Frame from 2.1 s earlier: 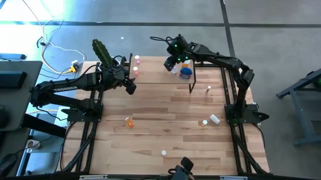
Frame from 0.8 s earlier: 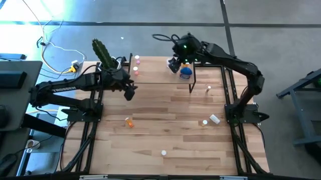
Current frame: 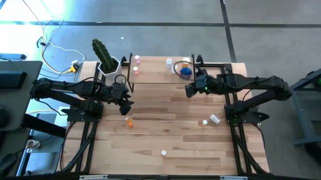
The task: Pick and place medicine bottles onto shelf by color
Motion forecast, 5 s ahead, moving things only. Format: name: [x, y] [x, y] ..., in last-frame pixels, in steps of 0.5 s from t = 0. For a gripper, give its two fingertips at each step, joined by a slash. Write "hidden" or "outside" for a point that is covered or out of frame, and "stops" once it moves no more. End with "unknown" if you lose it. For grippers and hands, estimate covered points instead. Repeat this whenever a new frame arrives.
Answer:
small orange bottle with white cap: [129, 122] [129, 122] [129, 122] [129, 122] hidden hidden hidden hidden hidden [144, 116] [159, 112]
robot's left gripper: [131, 97]/[134, 103] [126, 104]/[130, 108] [124, 109]/[129, 111] [123, 117]/[129, 117] [127, 124]/[133, 124] [127, 124]/[133, 124] [122, 123]/[128, 123] [121, 124]/[125, 125] [125, 125]/[128, 126] [143, 118]/[144, 120] [158, 113]/[159, 116]
robot's right gripper: [186, 86]/[191, 84] [189, 90]/[194, 87] [189, 83]/[194, 79] [191, 78]/[196, 73] [193, 76]/[197, 70] [192, 77]/[196, 71] [192, 77]/[196, 71] [191, 77]/[196, 71] [190, 80]/[194, 74] [180, 87]/[182, 82] [172, 95]/[172, 88]

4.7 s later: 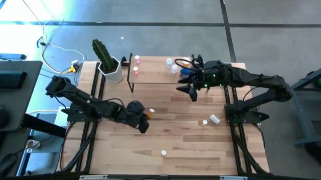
small orange bottle with white cap: [150, 114] [163, 111] [167, 103] [167, 94] [167, 89] [167, 88] [167, 87] [167, 86] [167, 85] [168, 82] [168, 77]
robot's left gripper: [148, 116]/[150, 118] [162, 112]/[162, 115] [167, 105]/[167, 108] [168, 94]/[168, 97] [168, 90]/[168, 93] [167, 88]/[168, 92] [167, 87]/[168, 90] [167, 86]/[168, 89] [167, 86]/[168, 89] [167, 85]/[168, 88] [166, 82]/[168, 88]
robot's right gripper: [177, 89]/[178, 83] [171, 98]/[171, 90] [170, 99]/[170, 92] [165, 96]/[166, 88] [164, 89]/[166, 81] [165, 87]/[167, 80] [165, 88]/[167, 81] [165, 87]/[167, 80] [166, 85]/[166, 82] [166, 85]/[166, 81] [166, 82]/[167, 79]

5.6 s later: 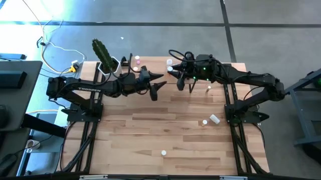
small orange bottle with white cap: [170, 71] [171, 61] [166, 58] [163, 61] [167, 66] [164, 71] [164, 73] [164, 75] stops
robot's left gripper: [164, 75]/[167, 81] [155, 62]/[159, 68] [138, 54]/[142, 59] [129, 52]/[134, 57] [130, 52]/[134, 58] stops
robot's right gripper: [168, 71]/[170, 68] [171, 60]/[173, 58] [164, 57]/[165, 54] [160, 61]/[162, 58] [166, 65]/[169, 64] [162, 70]/[165, 69] [162, 72]/[165, 71] [163, 74]/[166, 73] stops

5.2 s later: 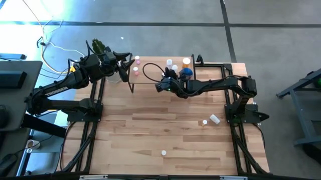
robot's left gripper: [130, 53]/[135, 59] [130, 53]/[134, 59] [130, 53]/[134, 59] [130, 53]/[134, 59] [130, 53]/[134, 59] [130, 54]/[135, 60] [133, 59]/[136, 65] [132, 60]/[135, 67] [136, 70]/[137, 77] [137, 79]/[138, 86] [138, 83]/[138, 90]
robot's right gripper: [163, 76]/[166, 74] [163, 77]/[166, 76] [162, 77]/[167, 75] [161, 77]/[167, 74] [162, 73]/[167, 71] [164, 72]/[170, 69] [177, 72]/[182, 69] [188, 89]/[193, 85] [198, 105]/[202, 100] [203, 118]/[207, 113] [203, 123]/[208, 119]

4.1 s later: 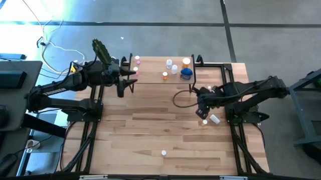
small yellow bottle with white cap: [204, 123] hidden hidden hidden hidden hidden hidden hidden [172, 98] [161, 93] [157, 93]
robot's left gripper: [136, 73]/[138, 80] [138, 80]/[138, 87] [138, 83]/[138, 90] [138, 84]/[138, 91] [137, 83]/[138, 90] [137, 83]/[138, 89] [137, 81]/[138, 88] [140, 84]/[141, 91] [142, 86]/[144, 92] [149, 88]/[150, 94] [156, 91]/[156, 97]
robot's right gripper: [200, 107]/[203, 101] [204, 120]/[207, 114] [204, 123]/[209, 119] [202, 124]/[207, 121] [202, 123]/[206, 120] [203, 123]/[205, 121] [195, 122]/[197, 120] [185, 109]/[187, 107] [173, 98]/[175, 96] [162, 93]/[164, 91] [159, 94]/[160, 91]

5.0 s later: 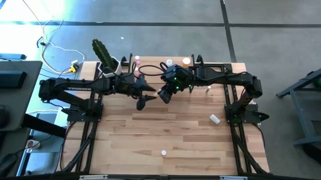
small yellow bottle with white cap: [157, 93] [157, 92] [157, 91] [156, 87] [151, 72] [146, 56] [147, 53] [148, 52] stops
robot's left gripper: [156, 91]/[156, 97] [158, 91]/[158, 96] [158, 92]/[158, 95] [157, 88]/[157, 91] [150, 71]/[151, 74] [148, 57]/[150, 60] [147, 52]/[148, 55] [151, 53]/[152, 56] [150, 52]/[152, 55] [150, 53]/[152, 55] [150, 54]/[153, 59]
robot's right gripper: [159, 94]/[160, 91] [158, 94]/[160, 91] [158, 94]/[159, 91] [153, 88]/[156, 84] [148, 65]/[152, 61] [148, 53]/[152, 48] [147, 54]/[151, 47] [146, 53]/[149, 47] [146, 53]/[149, 48] stops

